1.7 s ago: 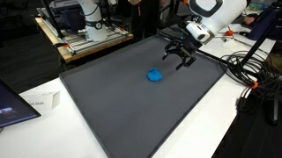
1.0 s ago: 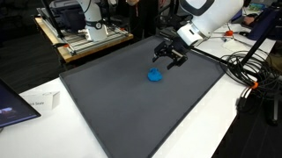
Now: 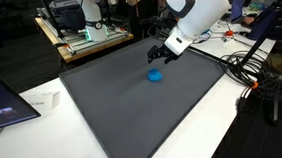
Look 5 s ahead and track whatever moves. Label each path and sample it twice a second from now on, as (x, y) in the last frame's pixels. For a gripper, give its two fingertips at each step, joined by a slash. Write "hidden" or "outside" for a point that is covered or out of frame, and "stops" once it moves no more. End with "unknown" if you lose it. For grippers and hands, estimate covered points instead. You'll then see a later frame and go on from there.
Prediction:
gripper: (149, 62)/(164, 63) (145, 71)/(161, 70) (143, 78)/(159, 76) (139, 81)/(155, 77) (136, 78)/(151, 72) (137, 74)/(150, 65) (136, 73)/(149, 63) (135, 73)/(149, 63) (135, 71)/(148, 62) (134, 67)/(148, 58) (136, 60)/(149, 53)

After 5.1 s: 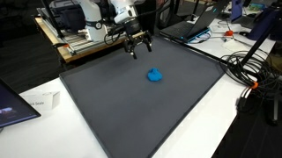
gripper: (136, 59)/(150, 52) (138, 59)/(151, 52) (144, 58)/(156, 50) (147, 59)/(158, 52) (146, 67)/(157, 60) (144, 70)/(156, 65) (145, 72)/(158, 66) (146, 72)/(158, 67) (149, 72)/(157, 69) (154, 71)/(156, 70) (155, 71)/(157, 71)

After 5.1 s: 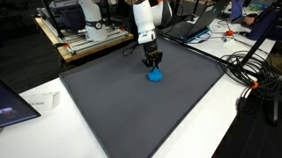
gripper: (155, 72)/(157, 70) (148, 70)/(156, 65) (145, 60)/(155, 53) (147, 49)/(157, 44) (155, 40)/(165, 36) (160, 39)/(171, 39) (166, 42)/(176, 44) (169, 48)/(179, 51) (168, 54)/(179, 58) (167, 61)/(177, 65) (166, 64)/(176, 65)

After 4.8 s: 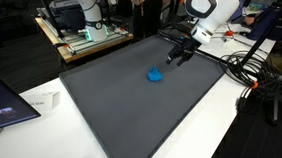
gripper: (168, 64)/(177, 65) (163, 67)/(173, 65) (159, 71)/(170, 67) (158, 78)/(170, 70) (163, 88)/(173, 77) (159, 91)/(167, 78) (150, 84)/(156, 70) (145, 81)/(152, 67) (140, 78)/(149, 65) (138, 73)/(146, 60) (137, 63)/(146, 51)

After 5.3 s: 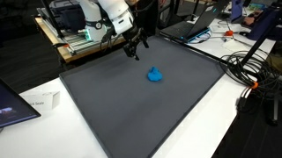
gripper: (138, 60)/(147, 49) (139, 57)/(149, 48) (142, 54)/(153, 46) (142, 53)/(153, 46) (140, 58)/(151, 53) (140, 59)/(152, 54) (141, 58)/(154, 54) (146, 56)/(159, 53) (151, 54)/(164, 51) (150, 52)/(164, 50) (149, 48)/(162, 46)

